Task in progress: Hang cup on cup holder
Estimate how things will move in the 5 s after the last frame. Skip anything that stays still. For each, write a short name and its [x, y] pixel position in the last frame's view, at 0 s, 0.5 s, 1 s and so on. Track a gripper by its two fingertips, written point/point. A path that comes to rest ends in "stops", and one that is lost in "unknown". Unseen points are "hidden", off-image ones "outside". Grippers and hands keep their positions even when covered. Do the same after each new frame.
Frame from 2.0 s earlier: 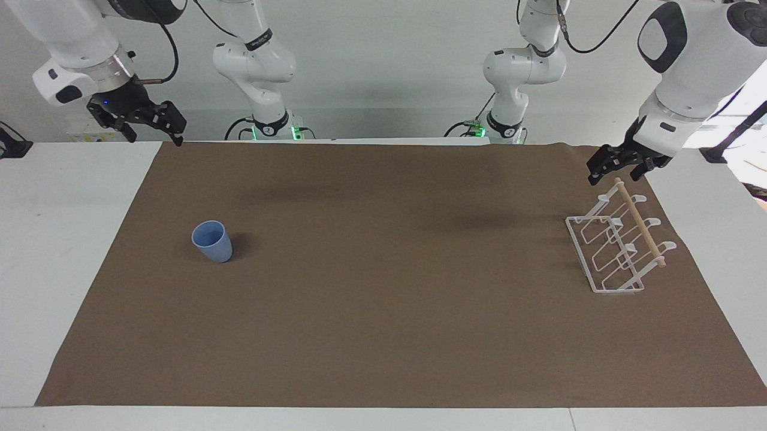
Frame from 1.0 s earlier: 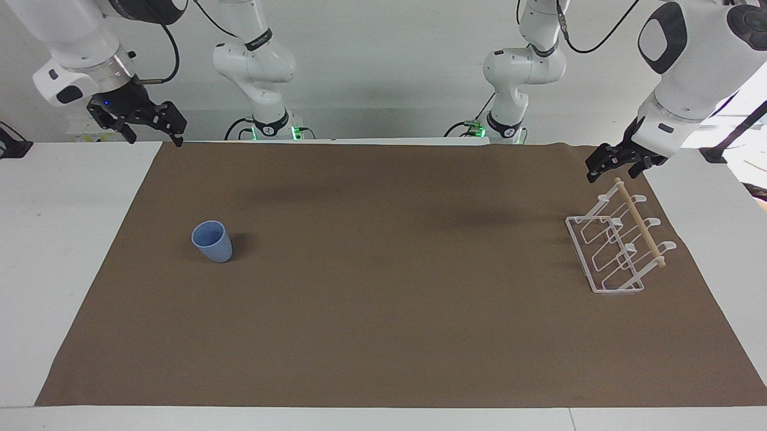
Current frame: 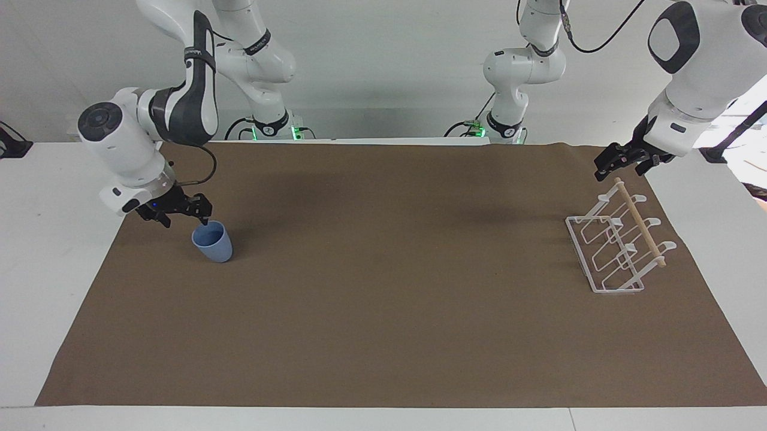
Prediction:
blue plastic cup: [212, 242] [212, 242] [212, 242] [212, 242] [212, 241] [213, 235] [264, 184] [310, 163] [344, 151] [355, 151] [356, 151]
robot's left gripper: [601, 177]/[638, 171] [599, 177]/[636, 172] [598, 177]/[635, 172] [597, 177]/[634, 172] [595, 177]/[632, 171] [589, 177]/[625, 169] [546, 193]/[571, 177] [491, 203]/[497, 179] [426, 201]/[427, 176] [399, 188]/[400, 163] [381, 178]/[383, 154]
robot's right gripper: [170, 225]/[205, 223] [177, 235]/[205, 233] [185, 238]/[208, 237] [190, 240]/[207, 238] [195, 241]/[205, 240] [200, 234]/[202, 234] [251, 189]/[252, 188] [299, 170]/[300, 169] [336, 159]/[336, 158] [346, 158]/[346, 158] [348, 158]/[348, 158]

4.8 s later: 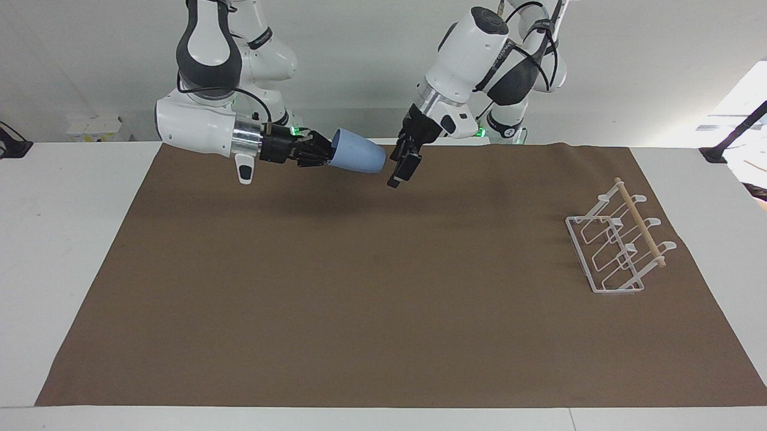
blue plastic cup: [356, 151] [357, 151] [357, 151] [357, 151] [358, 150] [380, 154] [451, 172] [533, 185] [581, 199] [608, 214] [635, 226]
robot's left gripper: [391, 184]/[393, 160] [372, 173]/[375, 150] [360, 172]/[361, 149] [353, 172]/[354, 153] [353, 171]/[355, 151] [364, 171]/[367, 151] [449, 194]/[448, 171] [541, 203]/[537, 177] [599, 213]/[591, 186] [622, 231]/[612, 204] [653, 244]/[641, 216]
robot's right gripper: [347, 159]/[348, 158] [348, 158]/[349, 157] [348, 158]/[349, 157] [348, 158]/[349, 158] [348, 159]/[350, 156] [327, 167]/[343, 151] [280, 180]/[308, 167] [198, 182]/[237, 178] [141, 134]/[184, 136] stops

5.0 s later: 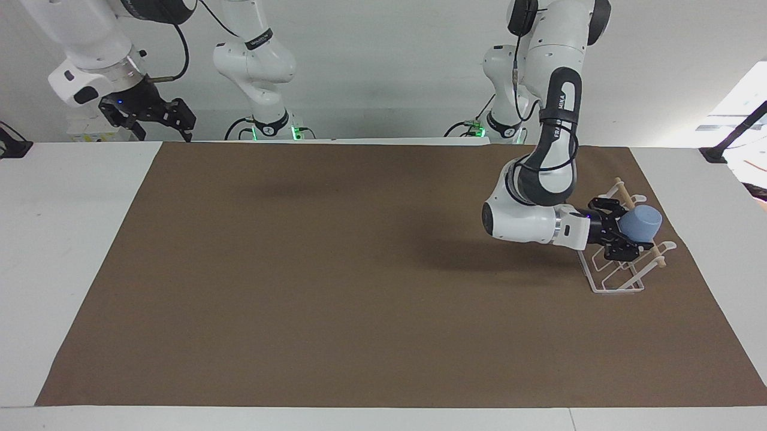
blue plastic cup: [636, 226] [637, 234] [640, 237] [637, 241] [629, 247] [624, 250] [616, 255] stops
robot's left gripper: [653, 245]/[641, 217] [652, 254]/[642, 226] [656, 255]/[646, 227] [650, 260]/[642, 232] [641, 266]/[635, 238] [633, 268]/[627, 241] [635, 268]/[627, 236] [654, 254]/[640, 220] [648, 253]/[628, 221] [640, 254]/[618, 224] [675, 232]/[657, 197]

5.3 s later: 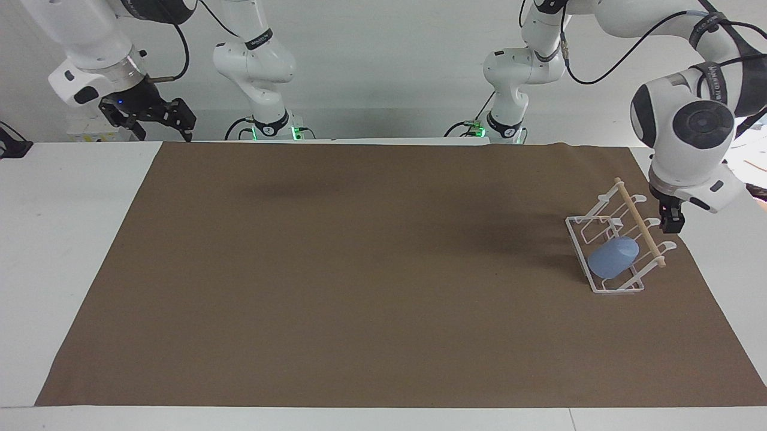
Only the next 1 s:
robot's left gripper: [668, 224]/[661, 188] [652, 208]/[670, 180] [605, 177]/[641, 169]

